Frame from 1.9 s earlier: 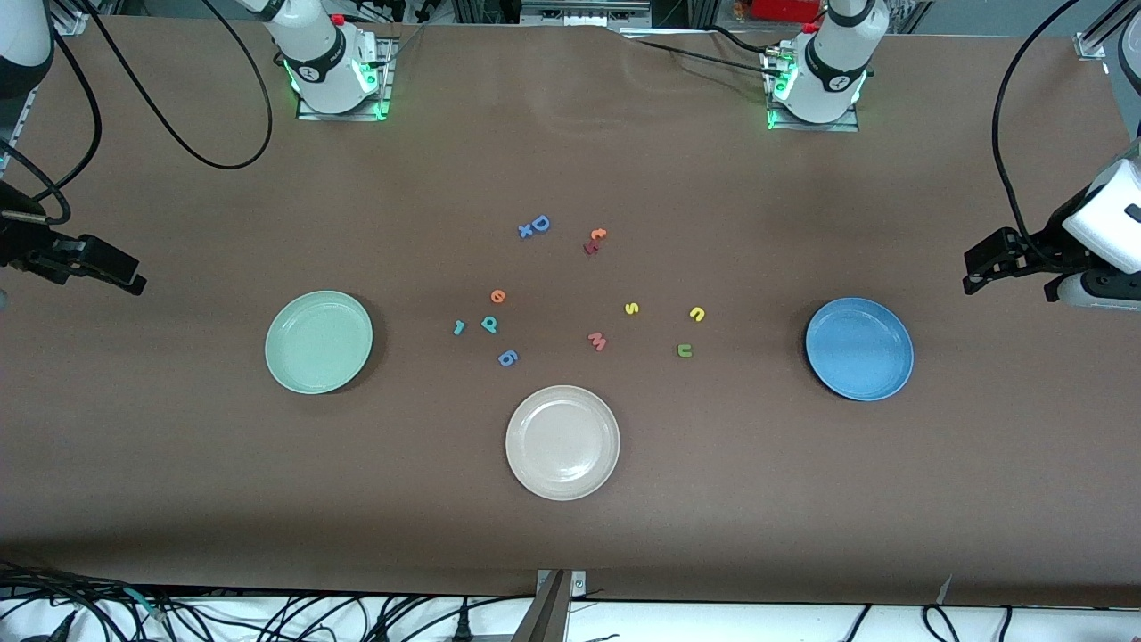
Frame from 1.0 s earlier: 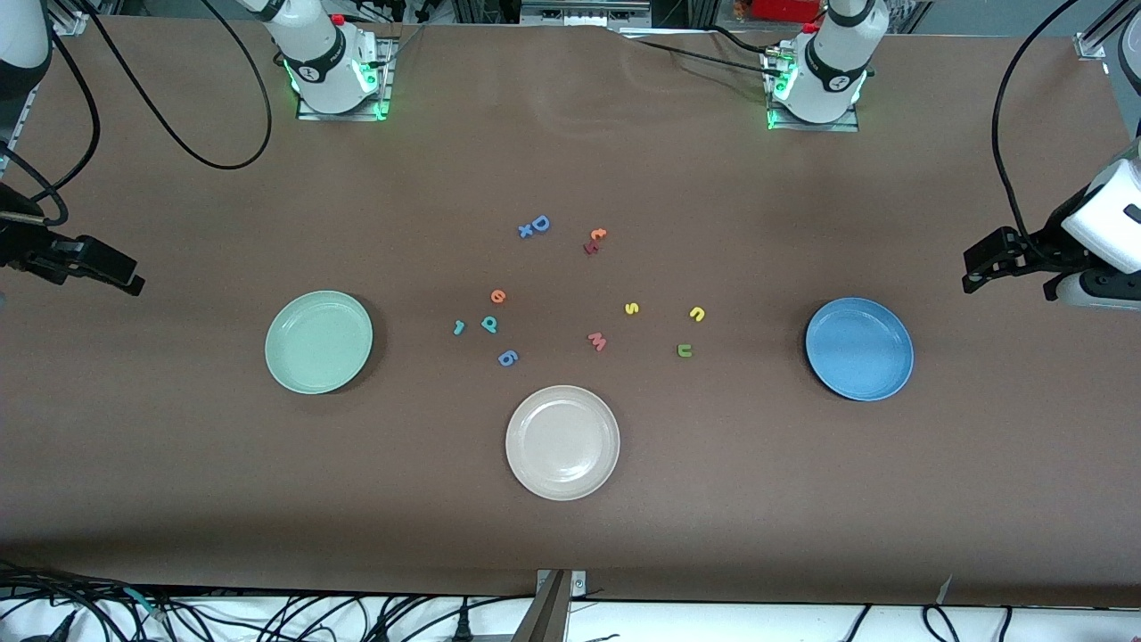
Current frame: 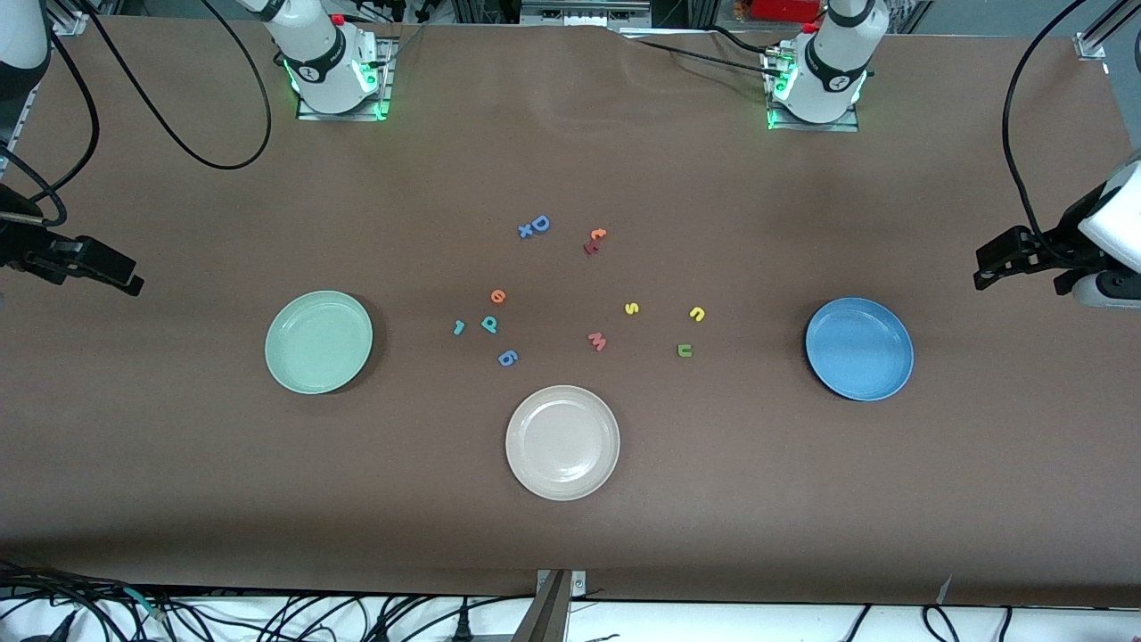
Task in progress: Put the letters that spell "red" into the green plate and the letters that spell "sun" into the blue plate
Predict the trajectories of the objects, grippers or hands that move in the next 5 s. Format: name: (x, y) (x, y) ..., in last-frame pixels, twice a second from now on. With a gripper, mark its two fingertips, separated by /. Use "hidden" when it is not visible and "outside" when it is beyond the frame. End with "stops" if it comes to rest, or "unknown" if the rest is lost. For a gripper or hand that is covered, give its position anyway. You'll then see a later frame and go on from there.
robot's right gripper: (69, 278)/(137, 289) (70, 279)/(138, 289) (70, 279)/(138, 289) (70, 279)/(138, 289) (72, 279)/(140, 289) (73, 279)/(141, 289) (74, 279)/(141, 289) (75, 279)/(143, 289) (76, 279)/(144, 289) (76, 279)/(144, 289) (100, 280)/(166, 291)

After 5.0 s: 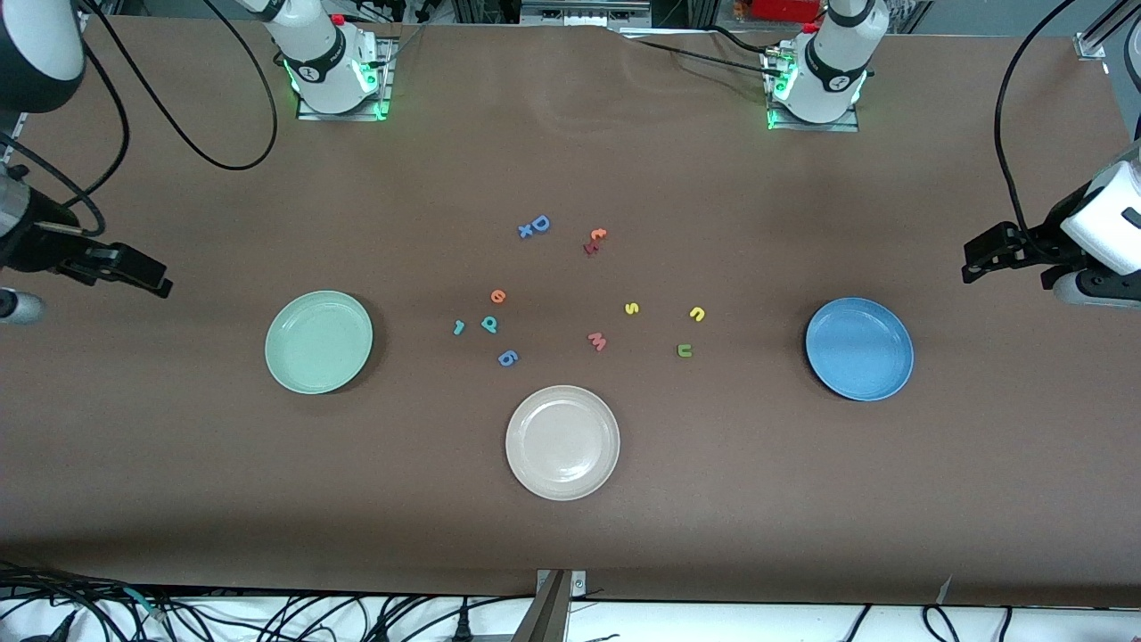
robot's left gripper: (966, 275)/(1039, 280) (964, 273)/(1036, 279) (963, 273)/(1036, 278) (957, 271)/(1028, 277) (954, 267)/(1024, 273) (917, 267)/(984, 276) (846, 315)/(903, 324) (787, 347)/(838, 346) (751, 362)/(801, 359) (707, 368)/(755, 360) (684, 359)/(731, 351)
robot's right gripper: (102, 280)/(168, 291) (185, 283)/(247, 300) (273, 290)/(332, 307) (386, 308)/(438, 326) (414, 325)/(460, 340) (422, 334)/(466, 346) (433, 329)/(474, 339) (440, 329)/(468, 336) (443, 330)/(466, 336) (448, 328)/(470, 334) (456, 332)/(462, 334)

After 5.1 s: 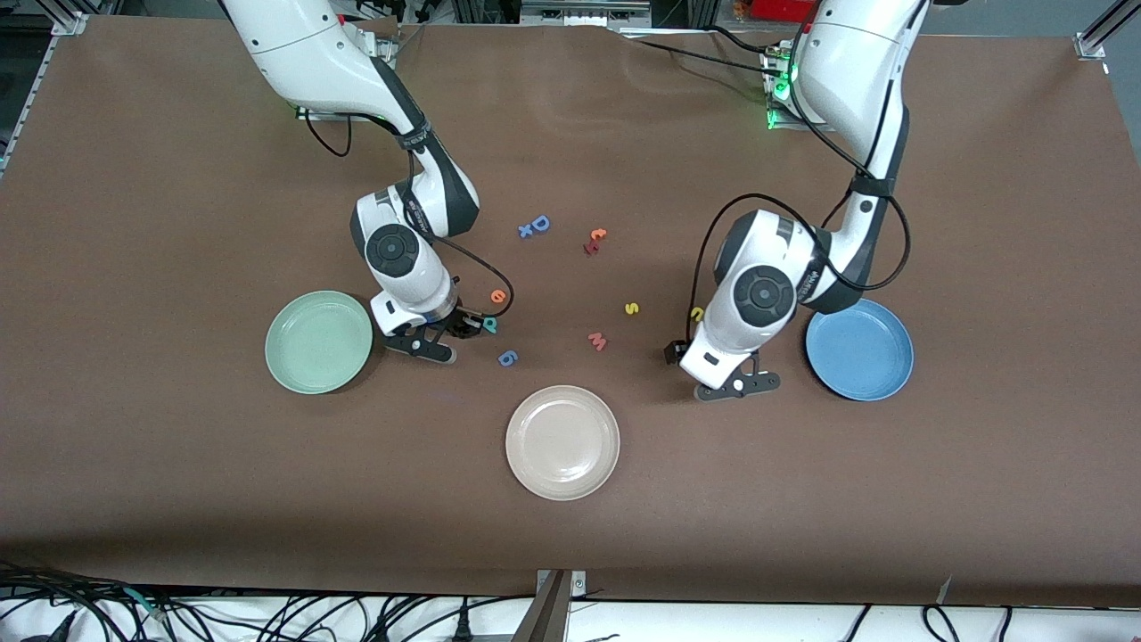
robot's left gripper: (678, 357)/(726, 349) (662, 341)/(709, 336) (650, 336)/(696, 333) (653, 337)/(698, 334) (660, 344)/(704, 341) (666, 347)/(705, 343) (663, 345)/(700, 341) (667, 345)/(696, 343) (672, 347)/(693, 345) stops
robot's right gripper: (457, 333)/(462, 334) (455, 328)/(460, 329) (367, 323)/(372, 324) (294, 341)/(299, 342) (297, 350)/(302, 351) (300, 347)/(305, 347) (291, 347)/(298, 347) (282, 346)/(312, 349) (328, 325)/(366, 335) (411, 310)/(454, 331) (462, 323)/(499, 346)

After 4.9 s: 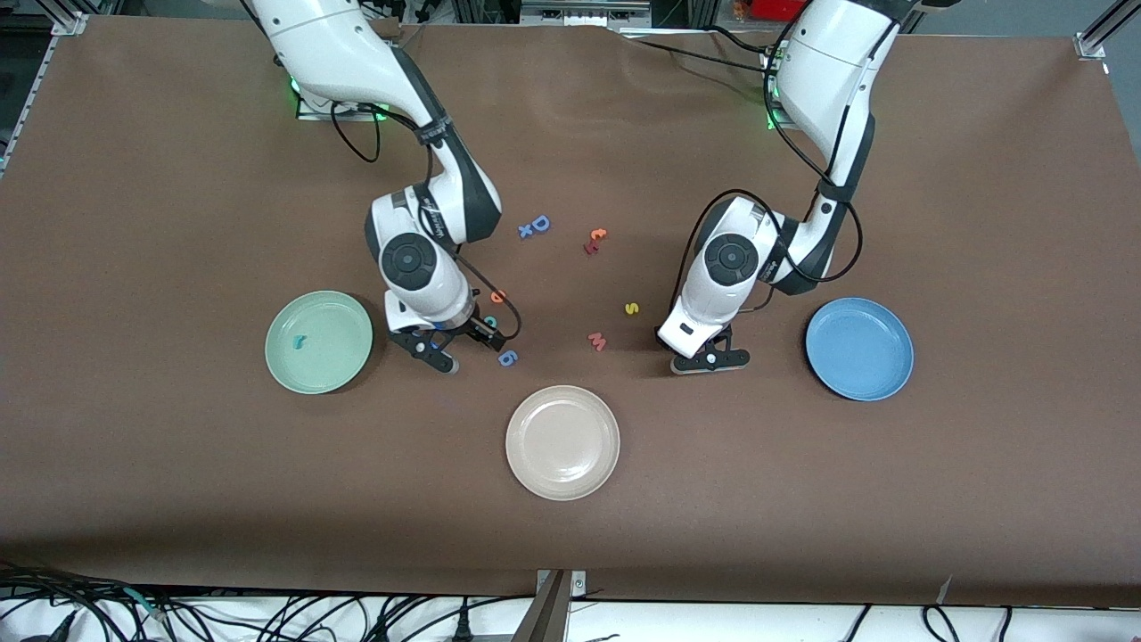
robot's left gripper: (676, 347)/(689, 346) (682, 352)/(695, 351) (729, 354)/(742, 353) (782, 335)/(796, 335) (834, 315)/(848, 316) (846, 311)/(860, 312) (853, 313)/(867, 315) (840, 312)/(877, 316) (784, 308)/(829, 312) (726, 304)/(771, 308) (681, 312)/(726, 315)
robot's right gripper: (455, 320)/(492, 343) (468, 325)/(503, 347) (473, 322)/(503, 342) (478, 323)/(499, 336) (480, 320)/(502, 334) (485, 322)/(499, 331) (450, 314)/(465, 323) (336, 323)/(355, 328) (320, 341)/(337, 344) (313, 341)/(346, 347) (342, 321)/(386, 335)

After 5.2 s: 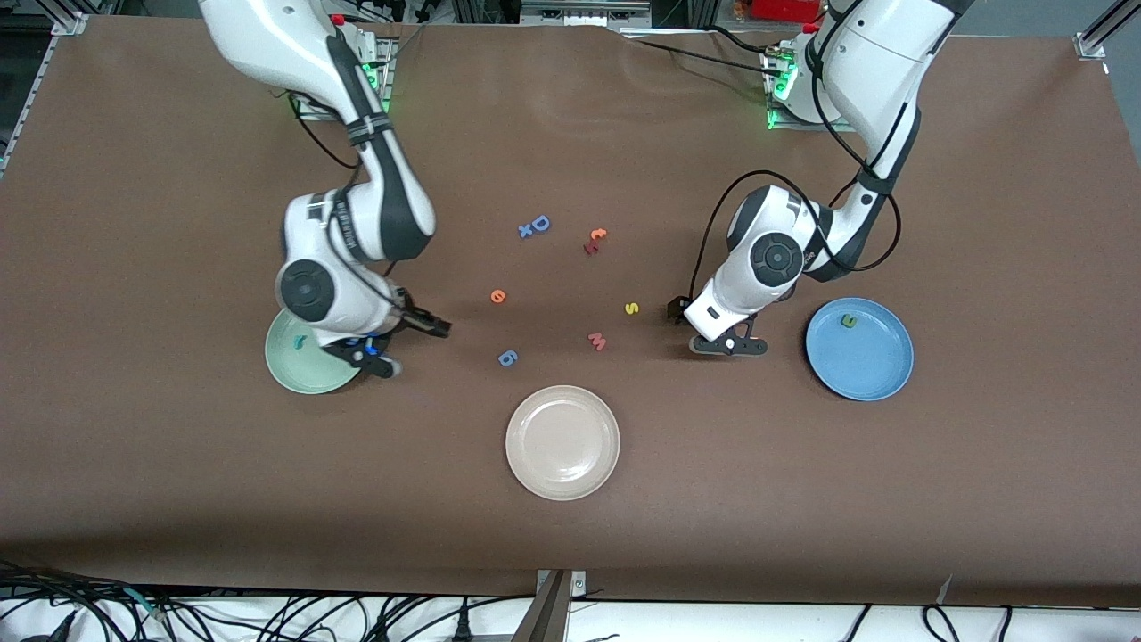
orange letter e: (497, 296) (497, 296) hidden hidden hidden hidden hidden hidden hidden hidden (348, 321)
robot's left gripper: (678, 317)/(722, 319) (672, 315)/(716, 317) (676, 313)/(716, 316) (679, 312)/(715, 314) (679, 306)/(710, 308) (684, 306)/(709, 308) (682, 306)/(706, 308) stops
robot's right gripper: (395, 307)/(437, 325) (469, 294)/(508, 316) (481, 288)/(516, 309) (484, 289)/(511, 305) (490, 292)/(509, 303) (494, 294)/(506, 301) (493, 290)/(505, 297) (438, 302)/(451, 309) (337, 321)/(352, 325) (332, 318)/(356, 324) (298, 316)/(347, 329)

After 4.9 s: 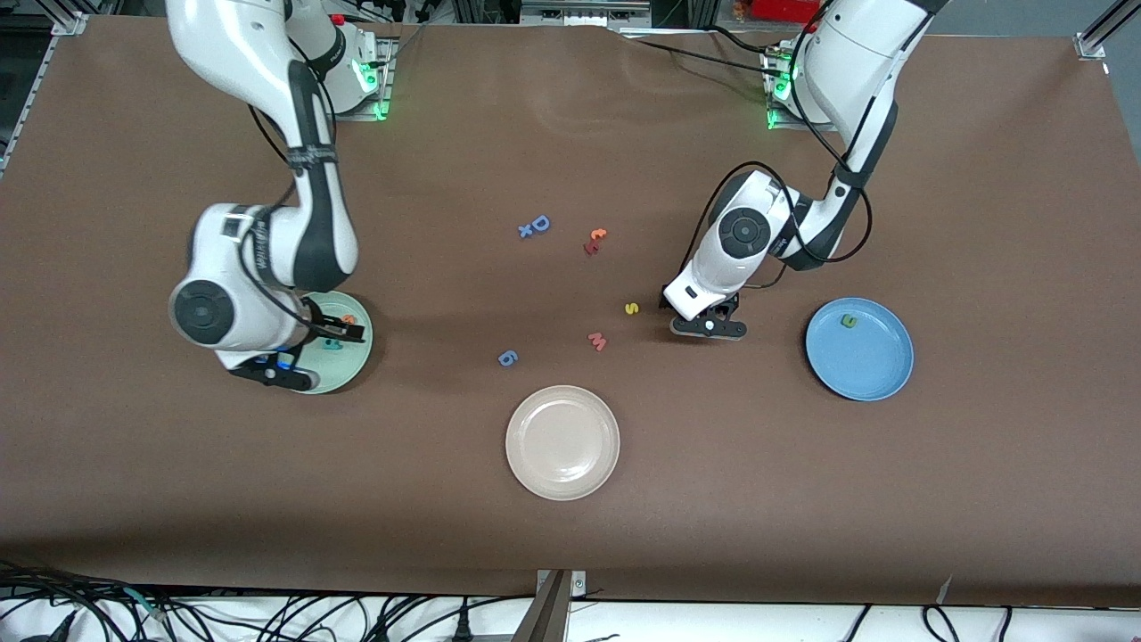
robot's right gripper: (306, 318)/(354, 330) (233, 302)/(289, 319) (188, 298)/(248, 316) (176, 293)/(236, 311) (173, 295)/(230, 309) (132, 288)/(192, 301) (142, 294)/(201, 304) (131, 288)/(191, 299) (156, 247)/(217, 254) (156, 259)/(219, 263) (138, 261)/(203, 266)

